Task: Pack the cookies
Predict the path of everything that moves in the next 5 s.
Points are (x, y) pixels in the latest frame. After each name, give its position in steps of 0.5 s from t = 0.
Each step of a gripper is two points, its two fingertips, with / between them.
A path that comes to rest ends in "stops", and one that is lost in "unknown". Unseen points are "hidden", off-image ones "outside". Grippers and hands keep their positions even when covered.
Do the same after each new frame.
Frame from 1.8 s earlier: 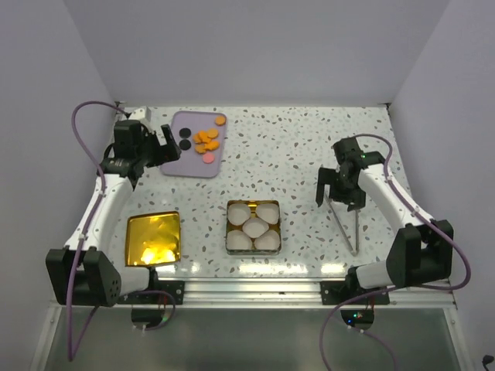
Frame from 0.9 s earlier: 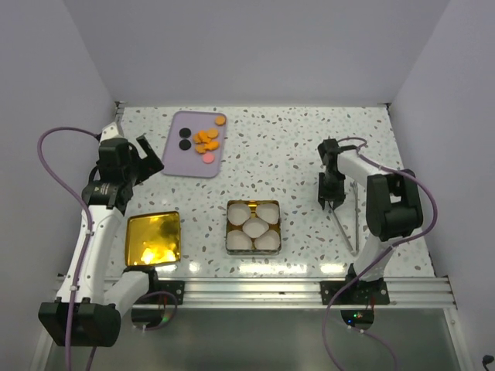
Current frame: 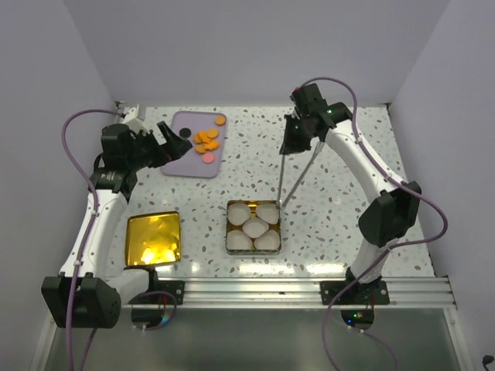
metal tongs: (293, 171) (241, 107) (224, 109) (214, 115) (211, 125) (207, 135) (206, 139) (203, 138) (192, 137) (179, 149) (179, 152)
robot's left gripper: (170, 152)/(191, 144) (201, 134)/(204, 135) (214, 139)/(210, 143) (221, 143)/(216, 146) (222, 143)/(219, 144) (222, 145)/(221, 145) (221, 147)/(221, 148) (214, 142)/(216, 142) (196, 150)/(204, 147) (173, 156)/(188, 153) (171, 163)/(188, 162)
robot's right gripper: (283, 153)/(283, 153) (238, 89)/(239, 90) (221, 88)/(221, 88) (207, 102)/(207, 103) (204, 112)/(204, 112) (200, 123)/(200, 123) (205, 121)/(210, 123) (225, 124)/(238, 127) (268, 158)/(288, 158) (282, 179)/(304, 177) (275, 176)/(298, 174)

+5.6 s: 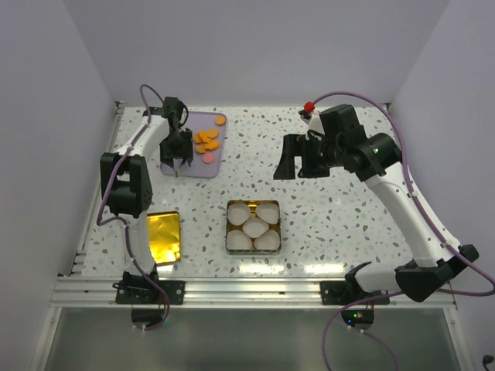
metal tongs: (179, 155) (181, 157) (178, 151) (186, 172) (196, 198) (207, 225) (216, 224) (223, 222) (224, 221) (225, 213) (214, 187)
black round cookie: hidden hidden hidden hidden hidden (224, 209) (235, 208) (242, 207) (245, 209) (248, 210) (249, 211)
robot's left gripper: (173, 167)/(190, 165) (178, 166)/(188, 165) (175, 160)/(185, 159) (176, 168)/(187, 167) (183, 208)/(193, 209) (201, 234)/(212, 235) (210, 232)/(221, 234) (217, 230)/(227, 233) (216, 229)/(229, 232) (217, 226)/(230, 229) (215, 197)/(229, 200)
robot's right gripper: (275, 176)/(298, 174) (275, 176)/(298, 174) (274, 172)/(297, 170) (272, 159)/(295, 158) (275, 167)/(298, 166) (279, 177)/(302, 177) stops

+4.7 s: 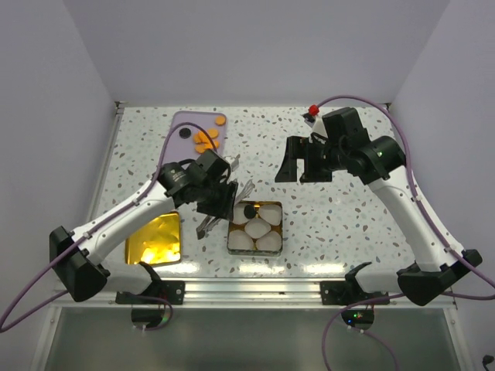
metal tongs: (225, 208) (207, 173) (202, 163) (201, 164) (203, 170) (202, 166) (205, 160) (223, 166) (254, 207) (262, 224) (257, 228)
pink round cookie: hidden hidden hidden hidden hidden hidden hidden (239, 147) (279, 188) (285, 207) (275, 214)
robot's left gripper: (219, 215)/(233, 218) (201, 179)/(215, 179) (195, 175)/(212, 176) (194, 178)/(210, 179) (196, 179)/(210, 181) (197, 173)/(208, 174) (196, 170)/(207, 171) (222, 169)/(233, 172) (252, 219)/(262, 225) (254, 229)/(264, 234) (247, 228)/(259, 235)
robot's right gripper: (277, 179)/(300, 179) (278, 179)/(301, 179) (281, 181)/(306, 181) (280, 179)/(305, 179) (280, 179)/(304, 177) (282, 180)/(306, 178) (282, 177)/(306, 175) (289, 167)/(315, 166) (310, 169)/(340, 170) (312, 173)/(342, 174) (309, 175)/(339, 175)

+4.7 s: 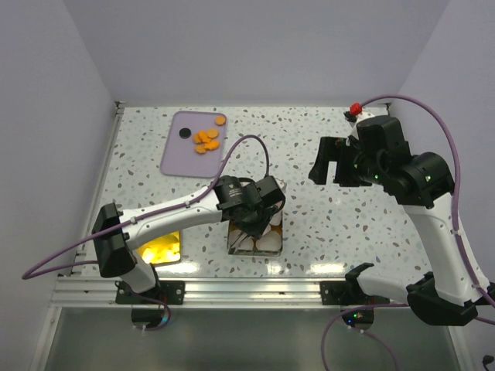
metal tongs: (258, 227) (256, 228) (242, 209) (216, 183) (203, 172) (195, 162) (195, 159) (196, 159) (190, 151) (182, 169) (196, 206)
orange swirl cookie: (200, 148) (200, 148) hidden hidden hidden hidden hidden hidden hidden hidden (218, 193)
robot's left gripper: (249, 230)/(259, 236) (247, 228)/(259, 235) (242, 224)/(256, 231) (203, 187)/(222, 190) (184, 181)/(202, 182) (185, 177)/(203, 178) (187, 170)/(203, 171) (190, 170)/(202, 170) (186, 160)/(198, 161) (177, 178)/(189, 178) (191, 216)/(203, 218)
robot's right gripper: (311, 174)/(341, 175) (309, 175)/(338, 175) (306, 175)/(336, 175) (302, 173)/(331, 173) (300, 165)/(330, 165) (297, 163)/(327, 162) (297, 162)/(326, 162) (297, 162)/(326, 162) (299, 163)/(328, 163) (298, 163)/(327, 164) (295, 177)/(324, 179)

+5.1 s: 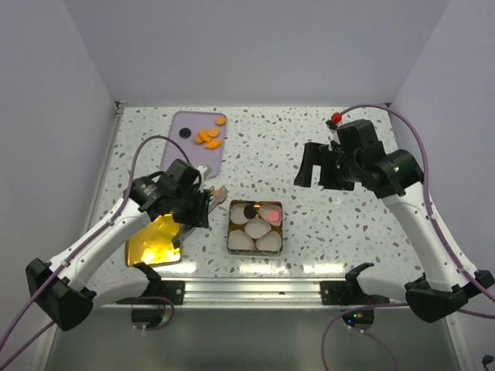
metal tongs: (200, 216) (227, 236) (233, 240) (237, 240) (233, 222) (210, 184) (200, 166) (201, 158) (203, 158) (201, 159) (198, 158)
orange swirl cookie: (218, 193) (248, 216) (255, 222) (256, 227) stops
robot's left gripper: (197, 223)/(208, 225) (222, 241)/(233, 246) (228, 246)/(239, 251) (227, 246)/(241, 252) (227, 221)/(242, 227) (198, 188)/(214, 190) (193, 177)/(207, 179) (194, 171)/(208, 172) (195, 164)/(208, 165) (194, 173)/(205, 174) (190, 162)/(201, 162)
robot's right gripper: (296, 181)/(324, 183) (295, 182)/(324, 184) (295, 183)/(324, 184) (295, 183)/(324, 184) (294, 182)/(322, 184) (290, 179)/(318, 181) (284, 167)/(313, 168) (277, 156)/(306, 157) stops

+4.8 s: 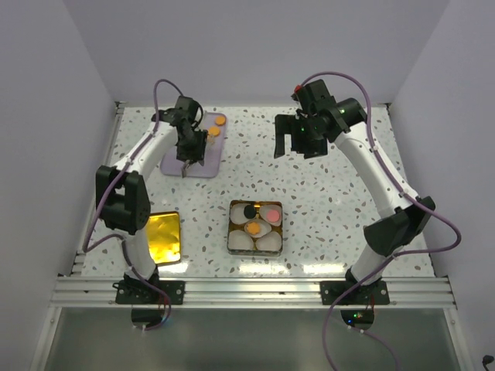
metal tongs: (196, 152) (200, 169) (208, 210) (219, 249) (224, 261) (223, 261) (217, 241) (207, 201) (200, 172) (197, 158) (199, 152)
orange fish-shaped cookie: (207, 138) (211, 150) (221, 189) (235, 226) (242, 237) (244, 236) stops
robot's left gripper: (192, 163)/(203, 164) (188, 171)/(199, 172) (203, 219)/(215, 220) (213, 259)/(226, 262) (215, 265)/(227, 268) (213, 264)/(230, 269) (210, 249)/(229, 253) (195, 210)/(214, 210) (190, 182)/(207, 181) (188, 172)/(204, 171) (194, 161)/(209, 160)
robot's right gripper: (276, 156)/(304, 156) (282, 157)/(311, 157) (290, 179)/(318, 179) (295, 186)/(323, 186) (299, 192)/(327, 193) (298, 193)/(326, 194) (295, 190)/(323, 192) (293, 187)/(321, 189) (295, 185)/(324, 187) (292, 180)/(321, 182) (288, 175)/(317, 176)

